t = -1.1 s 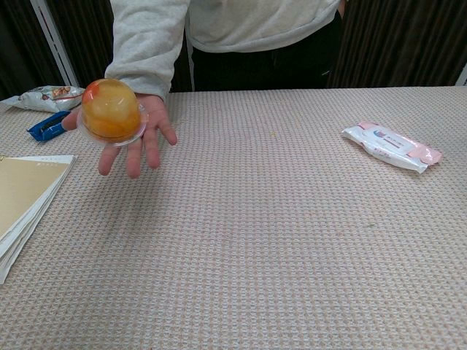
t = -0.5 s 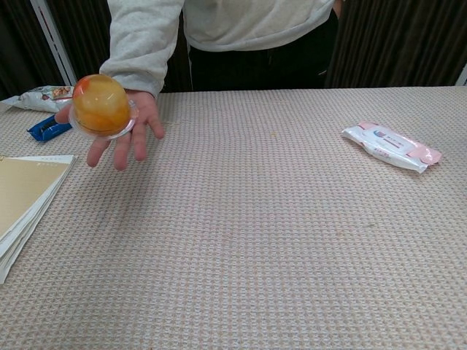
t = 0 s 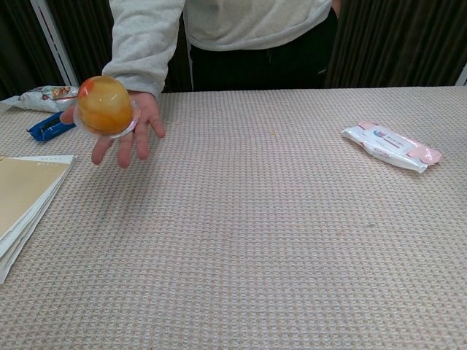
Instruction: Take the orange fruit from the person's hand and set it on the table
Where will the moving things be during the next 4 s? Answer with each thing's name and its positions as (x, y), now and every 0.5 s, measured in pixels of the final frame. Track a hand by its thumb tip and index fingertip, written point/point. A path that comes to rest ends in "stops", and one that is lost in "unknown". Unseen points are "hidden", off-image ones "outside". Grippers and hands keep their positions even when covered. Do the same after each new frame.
orange fruit jelly cup: (106, 107) (109, 103) (114, 96) (115, 79) (82, 72) (41, 152) (67, 211) (86, 223) (86, 223)
human hand: (61, 120)/(96, 163) (65, 116)/(99, 158) (67, 113)/(100, 151) (64, 112)/(95, 143) (69, 107)/(102, 136) (71, 106)/(106, 137) (71, 104)/(105, 134) (71, 102)/(105, 133) (68, 103)/(103, 134)
five-fingered robot hand: outside outside (101, 112)/(130, 68) (106, 92)/(128, 51) (70, 88)/(95, 41) (21, 168)/(53, 123) (39, 221)/(75, 173) (25, 217)/(74, 136) outside

